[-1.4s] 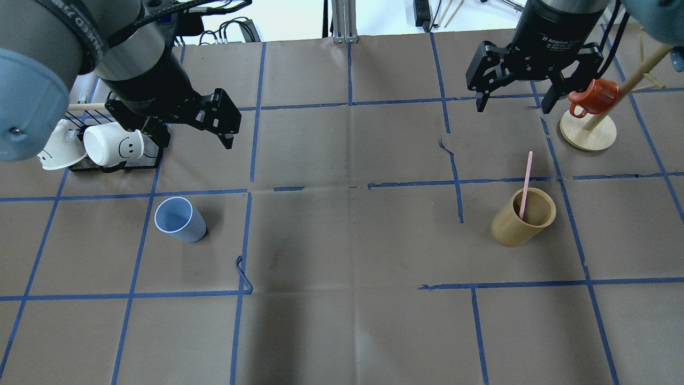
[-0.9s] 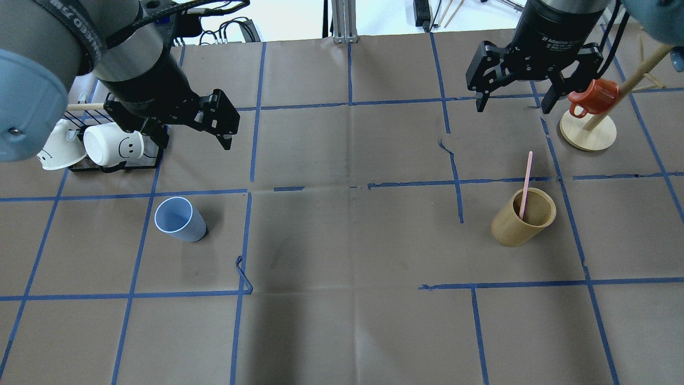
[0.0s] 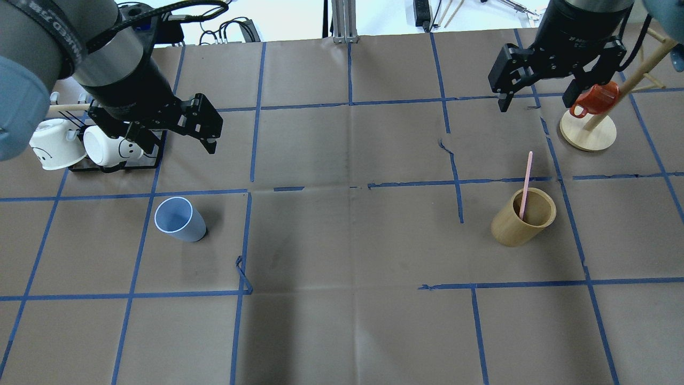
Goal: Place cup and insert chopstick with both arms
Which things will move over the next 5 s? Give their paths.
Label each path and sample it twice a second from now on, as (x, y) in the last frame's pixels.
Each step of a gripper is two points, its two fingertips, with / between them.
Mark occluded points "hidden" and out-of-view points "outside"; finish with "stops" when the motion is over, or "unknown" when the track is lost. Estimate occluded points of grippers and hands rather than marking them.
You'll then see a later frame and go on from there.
light blue cup: (181, 219) (181, 219) (181, 219) (182, 220) (221, 193) (266, 169) (320, 174) (349, 176) stops
pink chopstick: (525, 192) (525, 192) (525, 192) (525, 192) (524, 193) (526, 191) (538, 173) (548, 149) (521, 125) (474, 107) (399, 95)
robot's left gripper: (155, 150)/(211, 149) (153, 184)/(199, 184) (177, 219)/(214, 220) (198, 223)/(202, 223) (206, 199)/(208, 199) (288, 162)/(290, 162) (351, 167)/(353, 167) (355, 174)/(367, 171) (313, 147)/(355, 140) (219, 133)/(274, 130) (190, 129)/(246, 128)
robot's right gripper: (503, 108)/(562, 105) (528, 123)/(583, 115) (513, 141)/(563, 132) (504, 162)/(551, 154) (508, 170)/(543, 164) (520, 170)/(531, 168) (540, 140)/(543, 140) (557, 98)/(561, 98) (532, 65)/(536, 65) (494, 55)/(497, 55) (405, 37)/(408, 38)

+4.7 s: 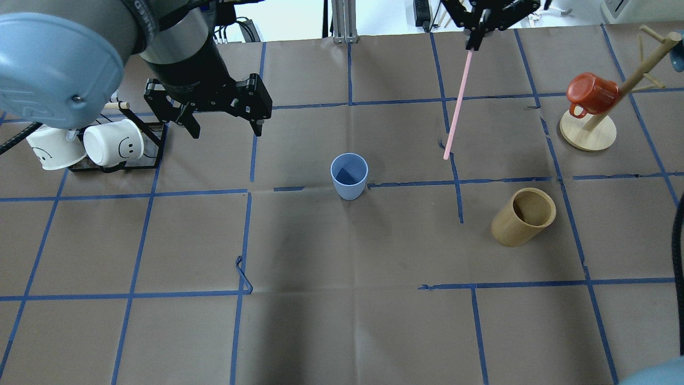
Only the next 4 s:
pink chopstick: (458, 102) (372, 92) (356, 102) (347, 125) (350, 145) stops
robot's left gripper: (203, 133)/(259, 131) (186, 128)/(243, 126) (169, 125)/(227, 122) stops
robot's right gripper: (470, 46)/(474, 47) (382, 40)/(385, 41) (360, 56)/(362, 56) (350, 83)/(352, 83) (351, 106)/(355, 106) (342, 100)/(367, 102) (383, 67)/(433, 72) (467, 88)/(525, 92) (480, 100)/(538, 105)

